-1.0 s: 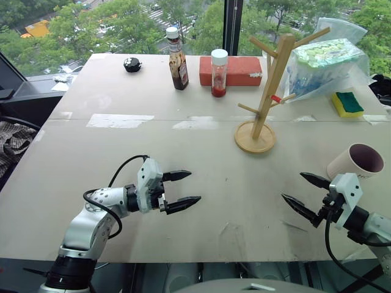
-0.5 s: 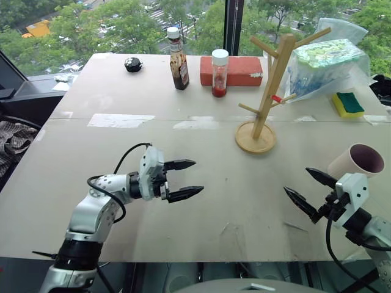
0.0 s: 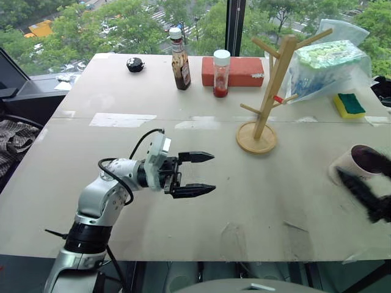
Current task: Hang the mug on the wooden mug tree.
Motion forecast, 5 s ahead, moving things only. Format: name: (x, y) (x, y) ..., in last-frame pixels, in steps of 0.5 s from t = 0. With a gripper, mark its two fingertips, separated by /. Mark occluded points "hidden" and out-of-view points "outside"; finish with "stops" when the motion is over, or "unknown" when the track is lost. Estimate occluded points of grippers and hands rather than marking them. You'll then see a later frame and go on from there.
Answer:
pale pink mug: (355, 165) (355, 165) (355, 165) (349, 163) (341, 161) (334, 159) (310, 139) (299, 126) (280, 121) (271, 117) (278, 116)
left gripper: (214, 157)/(216, 187) (227, 165)/(222, 200) (230, 166)/(231, 204) (221, 165)/(224, 203) (215, 164)/(219, 200) (209, 161)/(214, 195) (194, 149)/(203, 178) (184, 144)/(195, 171) (175, 148)/(187, 176) (172, 152)/(184, 180) (169, 152)/(182, 177)
right gripper: (360, 150)/(335, 167) outside (380, 164)/(376, 169) (370, 161)/(366, 165) (359, 157)/(356, 162) (351, 153)/(348, 158) (324, 120)/(322, 125) (313, 101)/(312, 106) (293, 97)/(291, 103) (290, 98)/(285, 107) (313, 104)/(299, 120)

